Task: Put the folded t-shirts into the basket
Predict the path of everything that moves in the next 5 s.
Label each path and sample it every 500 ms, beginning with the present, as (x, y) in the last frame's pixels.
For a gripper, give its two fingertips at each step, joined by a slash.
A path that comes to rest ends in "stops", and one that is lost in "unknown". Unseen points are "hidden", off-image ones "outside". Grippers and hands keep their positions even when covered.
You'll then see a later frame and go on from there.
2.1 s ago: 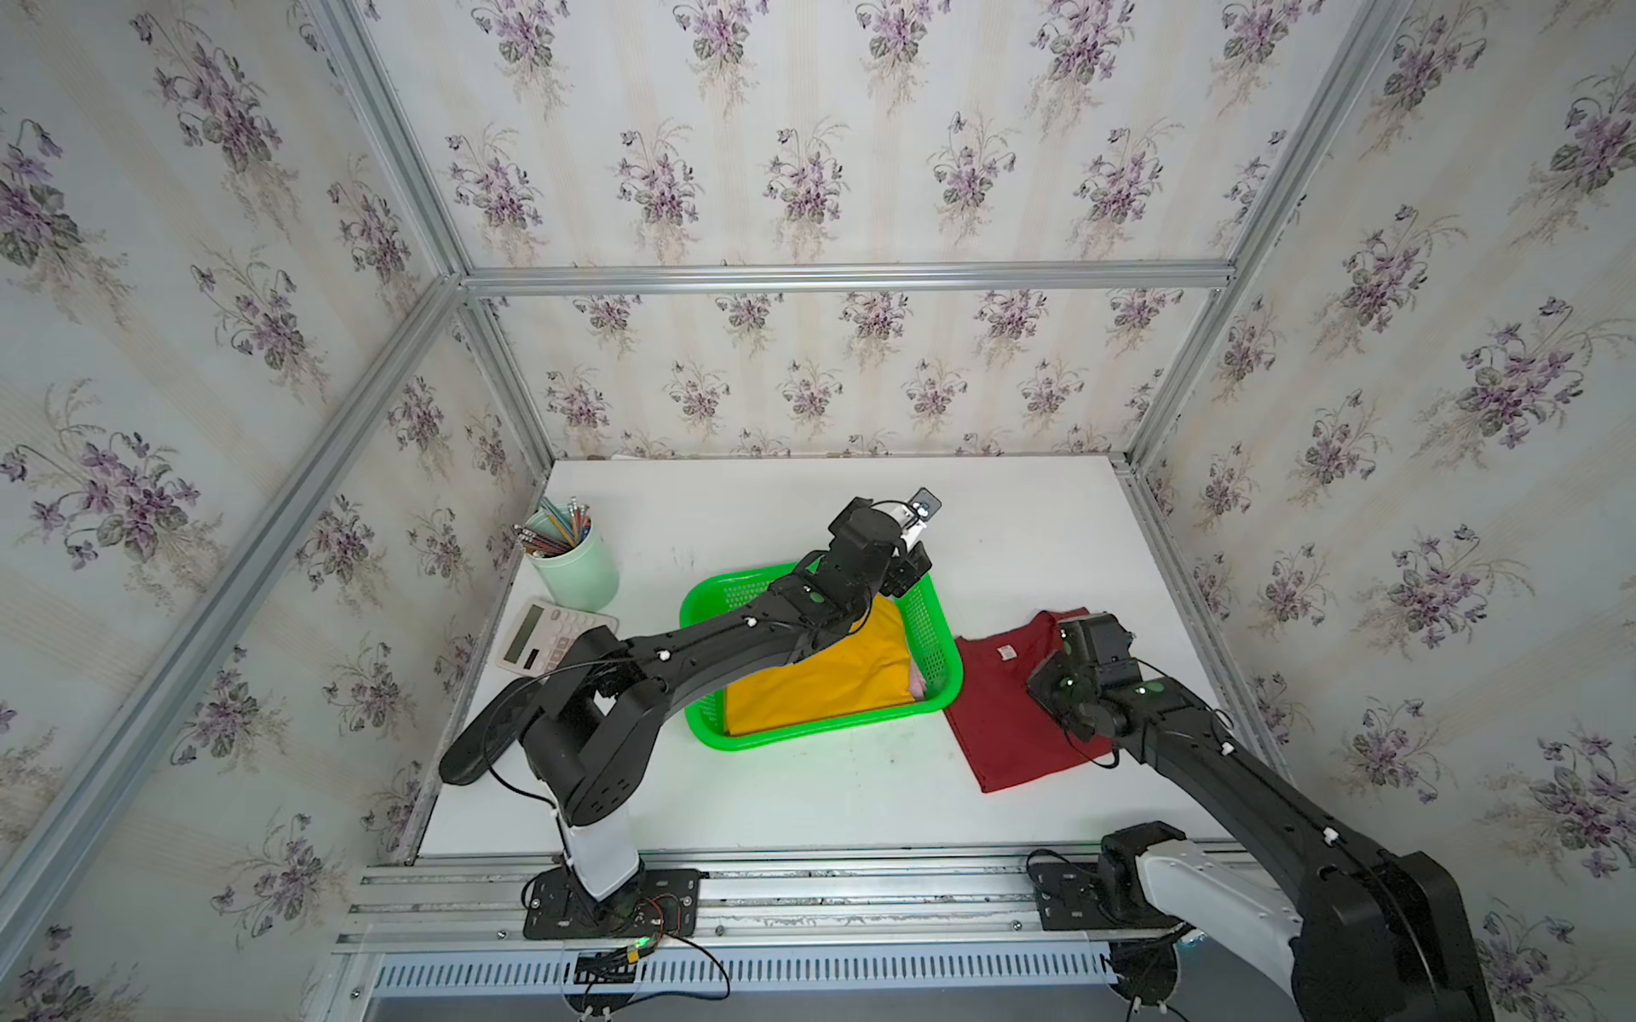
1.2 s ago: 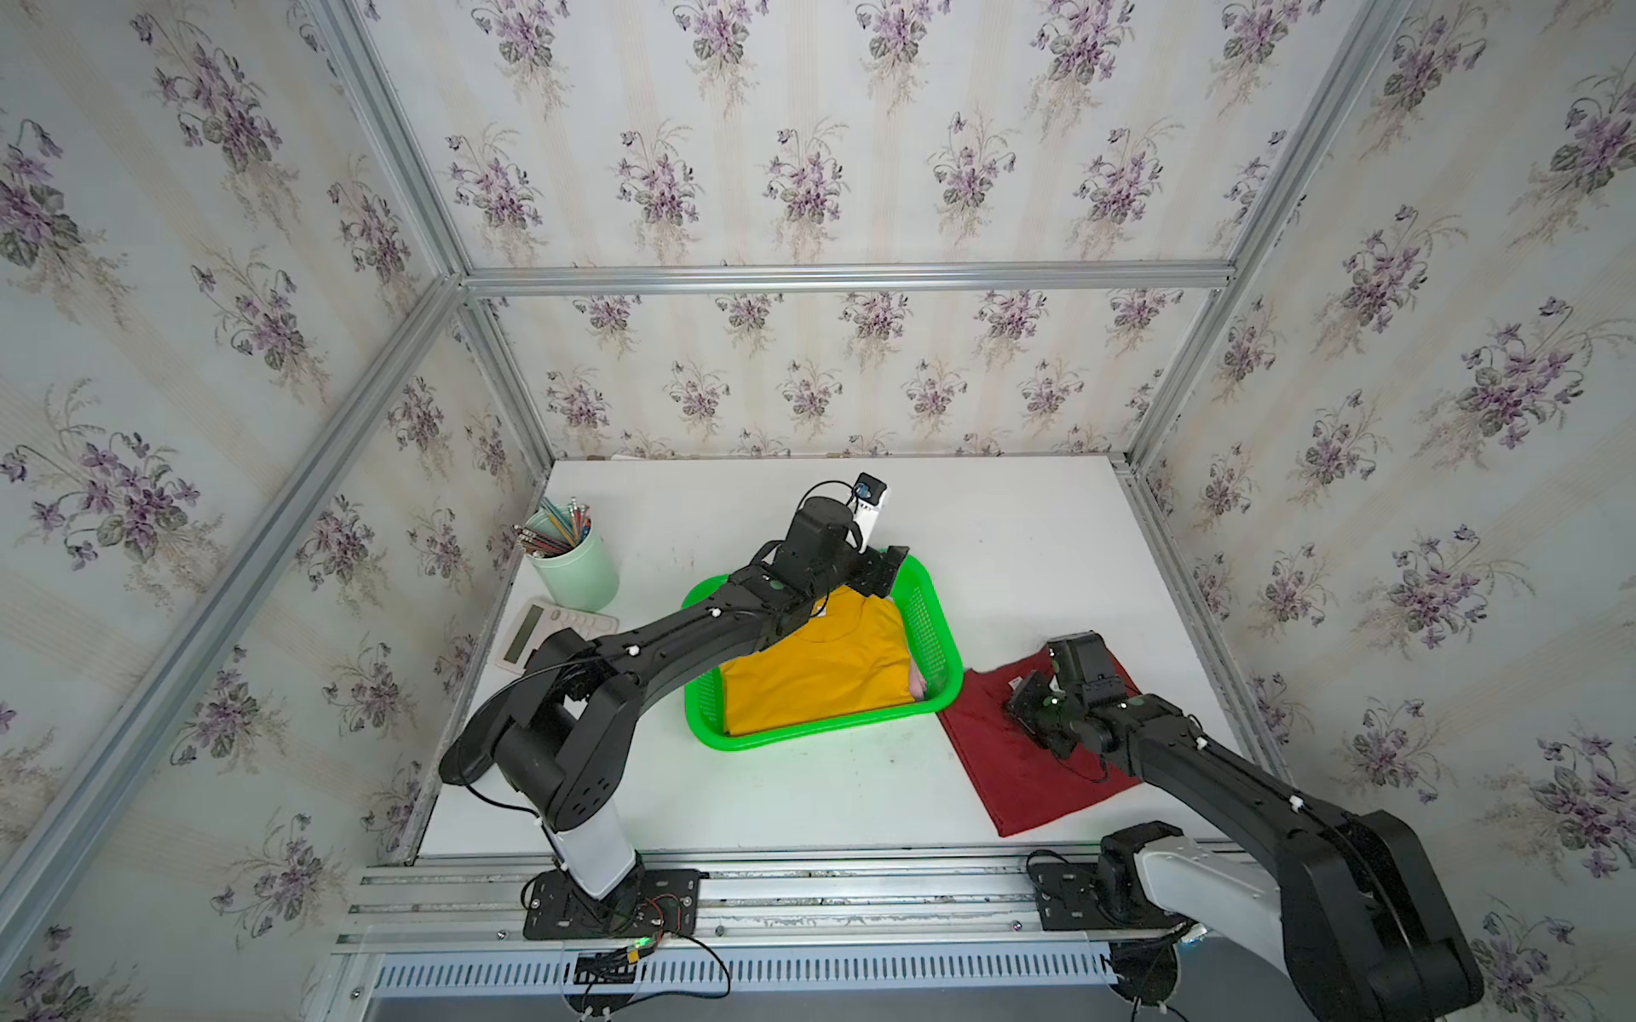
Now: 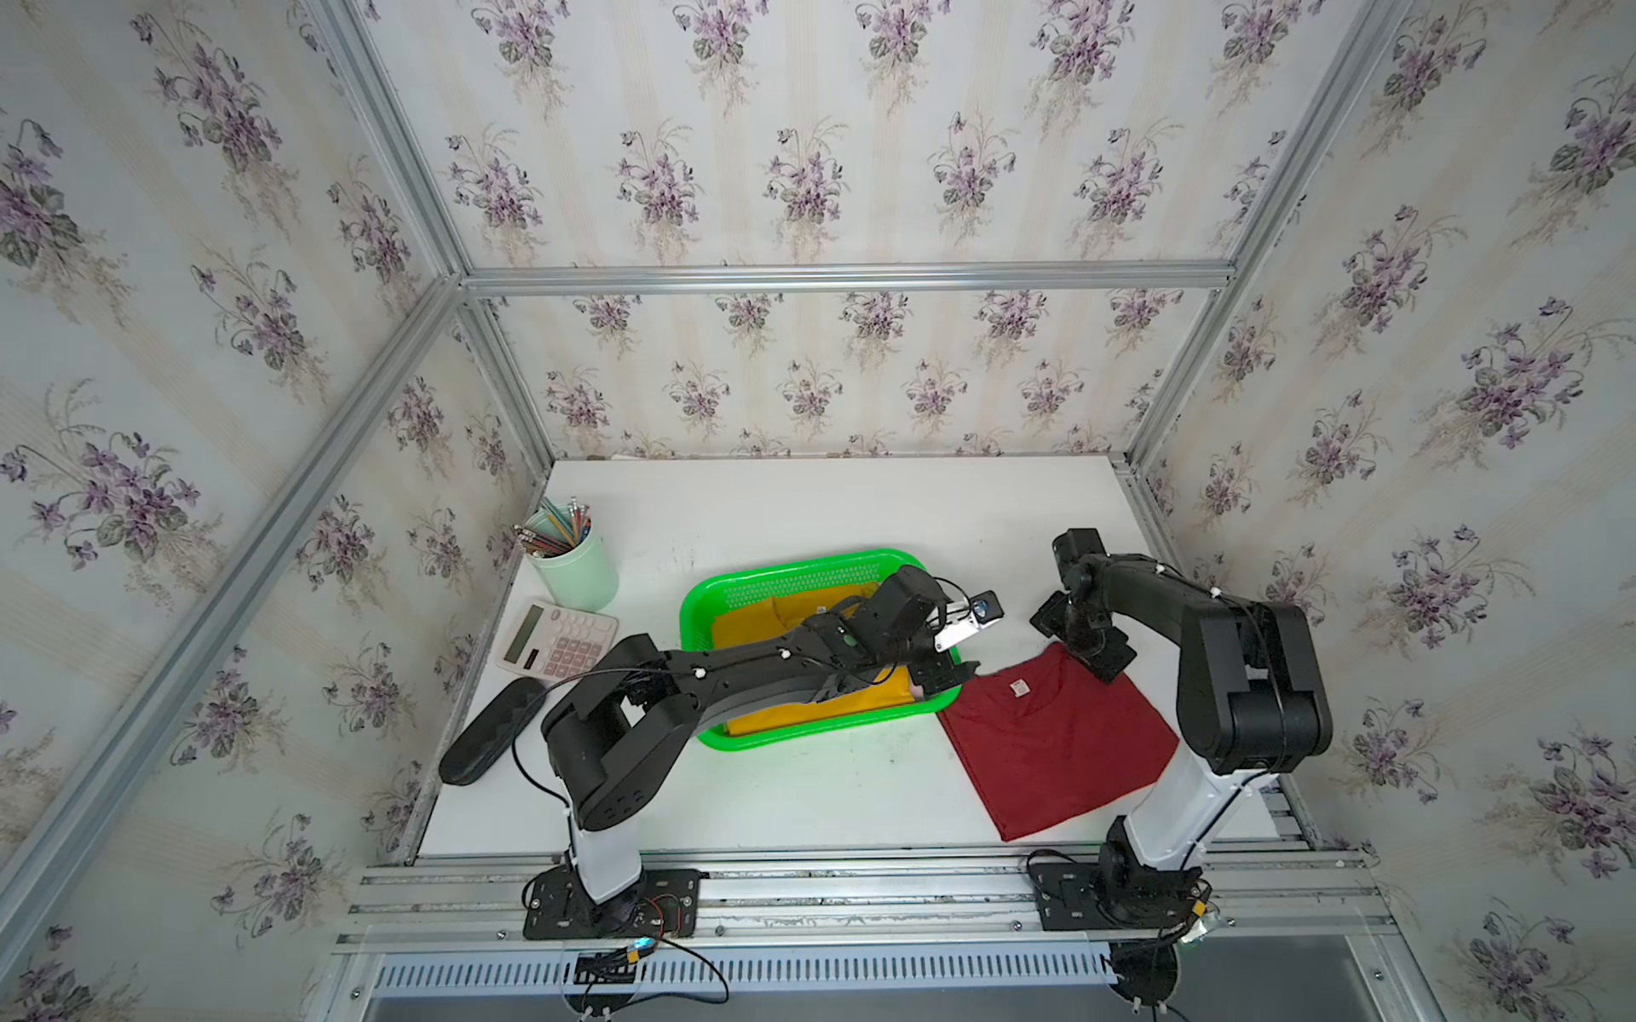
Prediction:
dark red t-shirt: (1058, 736) (1061, 733) (1048, 698) (1058, 629) (1023, 605) (947, 623) (861, 676) (852, 686) (843, 685) (834, 678) (825, 665)
robot's left gripper: (953, 607)/(976, 664) (964, 613)/(985, 668) (960, 596)/(985, 647) (971, 601)/(993, 655) (984, 619)/(987, 627) (908, 662)/(909, 667) (794, 708)/(797, 710) (790, 689)/(793, 690) (796, 706)/(799, 706) (755, 666)/(759, 667) (739, 641)/(742, 642)
robot's right gripper: (1052, 636)/(1101, 675) (1091, 666)/(1098, 671) (1082, 599)/(1088, 604) (1110, 543)/(1116, 548) (1099, 501)/(1105, 504) (1021, 526)/(1024, 529) (896, 620)/(900, 627) (922, 611)/(926, 618) (928, 638)/(932, 646) (897, 605)/(902, 613) (874, 596)/(888, 615)

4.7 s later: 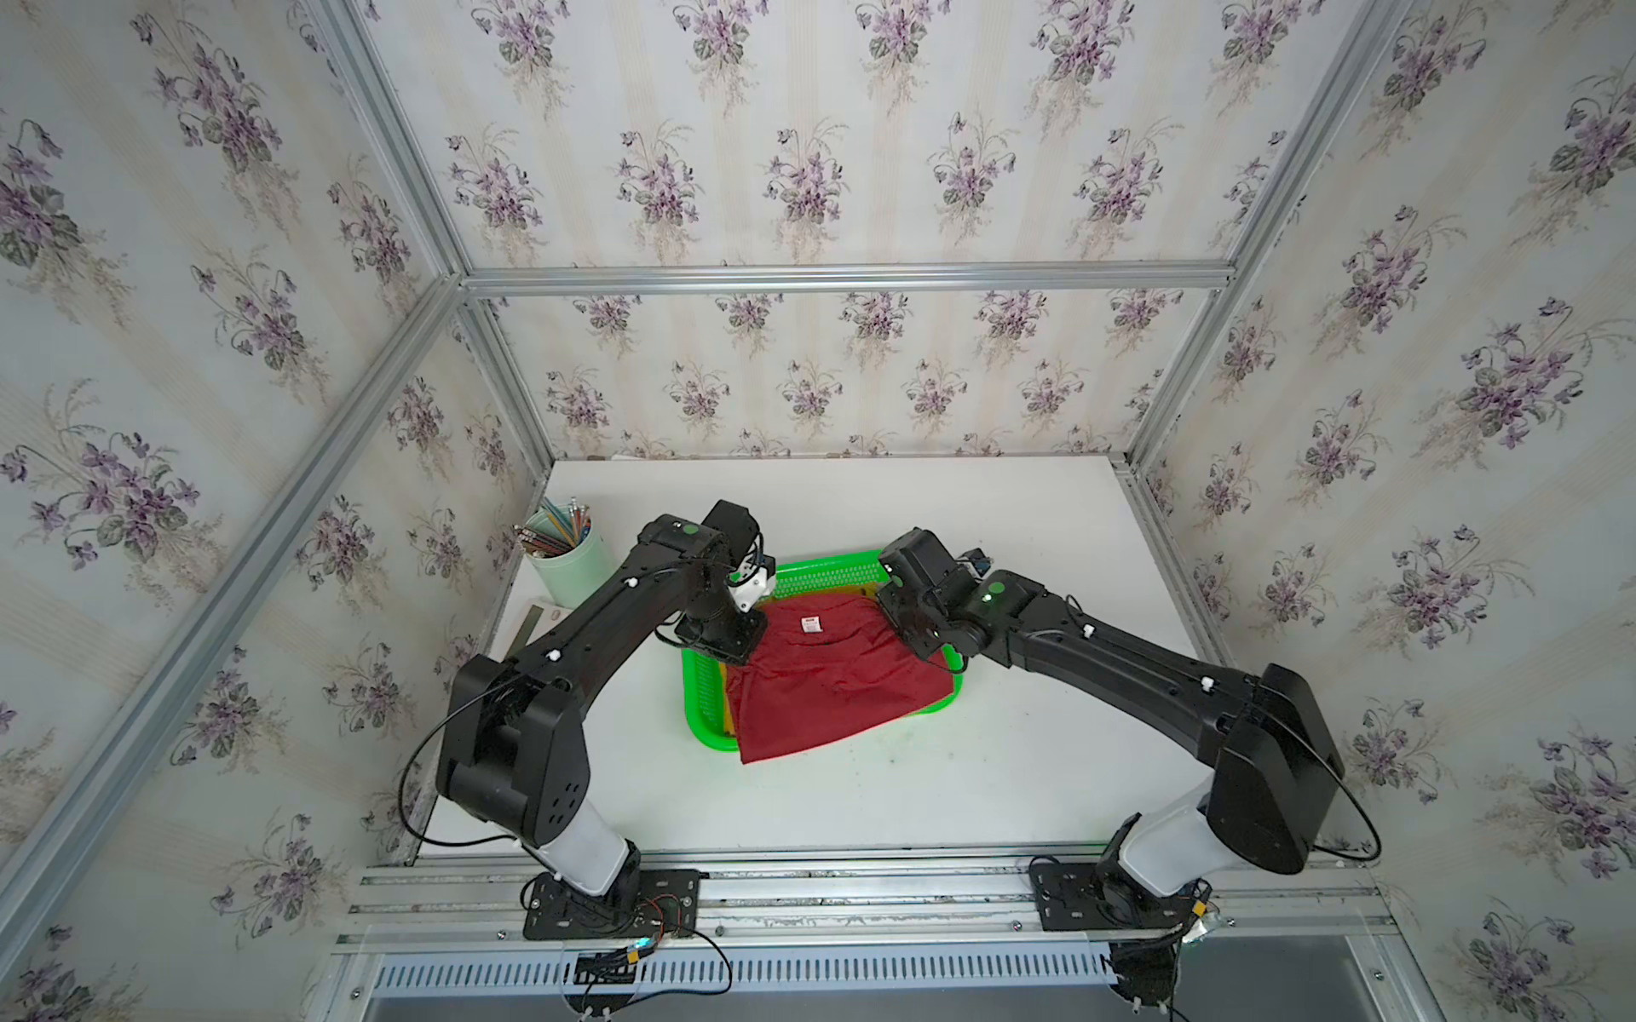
dark red t-shirt: (831, 675) (823, 662) (823, 662) (823, 662) (823, 661) (823, 656) (823, 652) (824, 651) (825, 648) (849, 639) (903, 622)
green plastic basket: (821, 649) (821, 649) (821, 649) (821, 649) (821, 649) (821, 646) (821, 641) (821, 640) (822, 638) (849, 629) (908, 612)
yellow t-shirt: (815, 662) (815, 662) (815, 662) hidden hidden hidden hidden (813, 653) (815, 651) (839, 641) (893, 624)
robot's left gripper: (740, 661)/(744, 662) (725, 618)/(744, 628) (712, 604)/(733, 613) (792, 635)/(803, 642) (760, 650)/(772, 654) (743, 641)/(757, 642) (745, 599)/(760, 599) (660, 582)/(696, 573) (661, 593)/(699, 581) (644, 602)/(696, 589) (638, 605)/(693, 594)
robot's right gripper: (887, 600)/(894, 611) (866, 567)/(902, 619) (854, 550)/(901, 571) (846, 643)/(856, 644) (852, 626)/(864, 626) (859, 694)/(870, 692) (842, 657)/(857, 654) (790, 709)/(798, 707) (806, 632)/(823, 629) (931, 596)/(965, 597) (1012, 585)/(1051, 596)

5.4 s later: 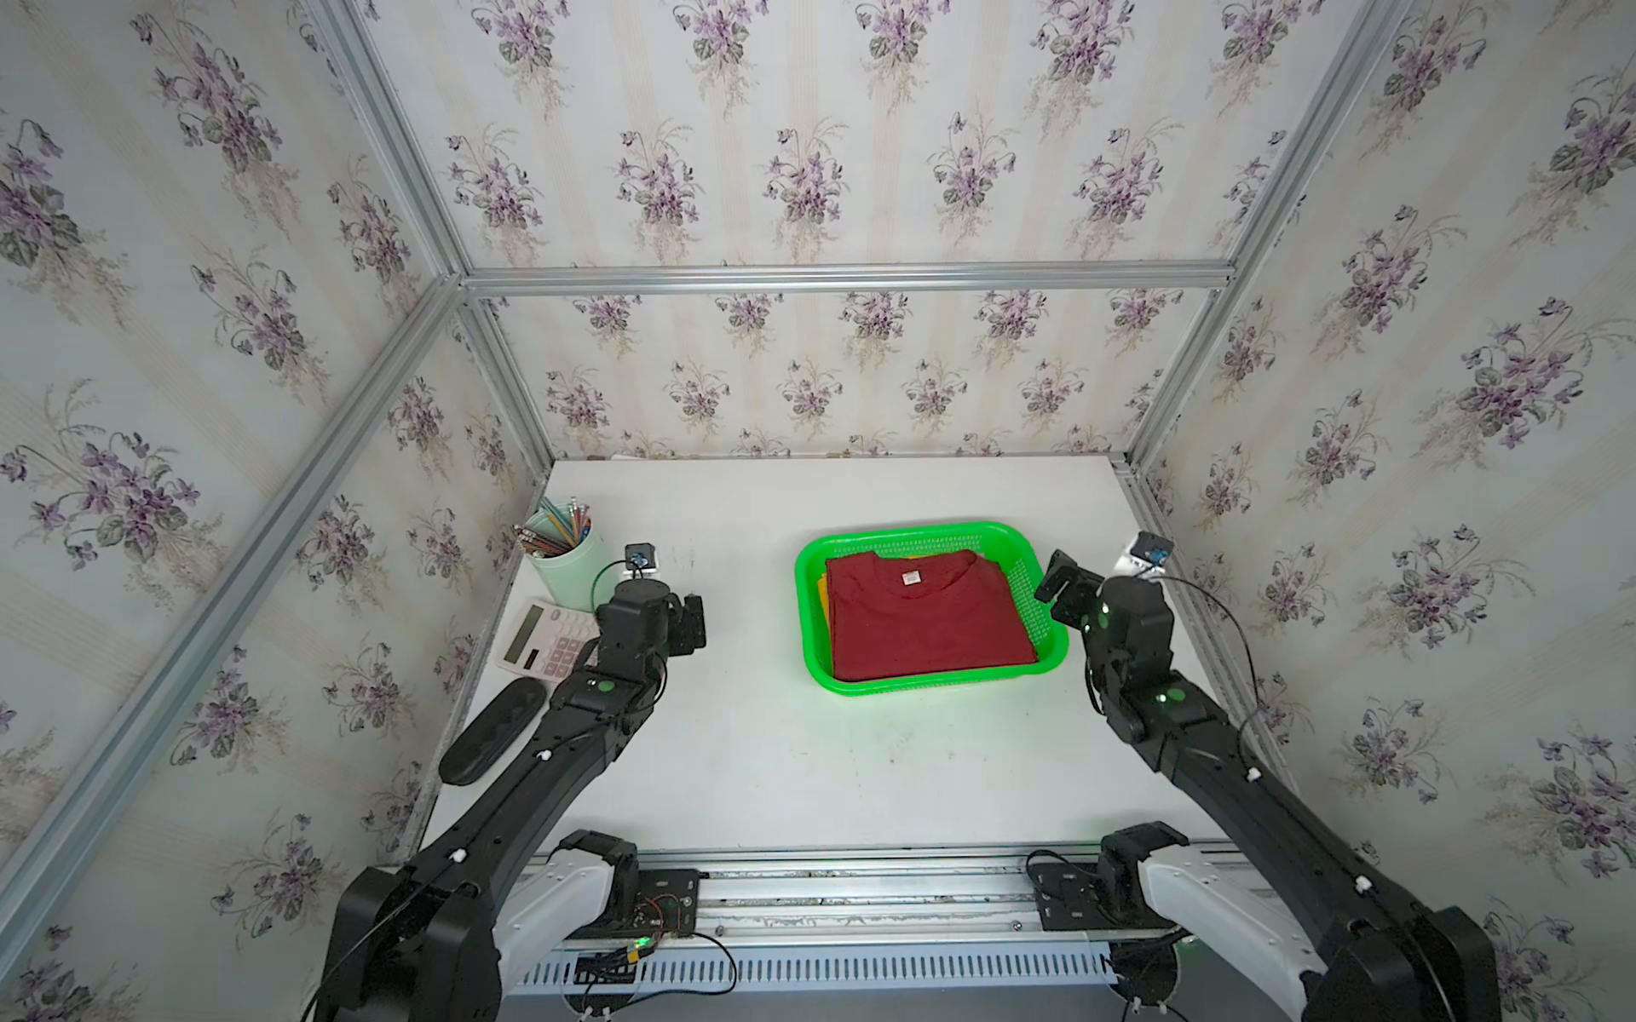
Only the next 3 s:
dark red t-shirt: (925, 616) (925, 616) (903, 603) stops
green plastic basket: (930, 608) (930, 608) (907, 595) stops
yellow t-shirt: (915, 618) (915, 618) (893, 607) stops
robot's right gripper: (1057, 553)/(1121, 580) (1102, 628)/(1169, 662) (1052, 587)/(1117, 594) (1027, 587)/(1086, 584) stops

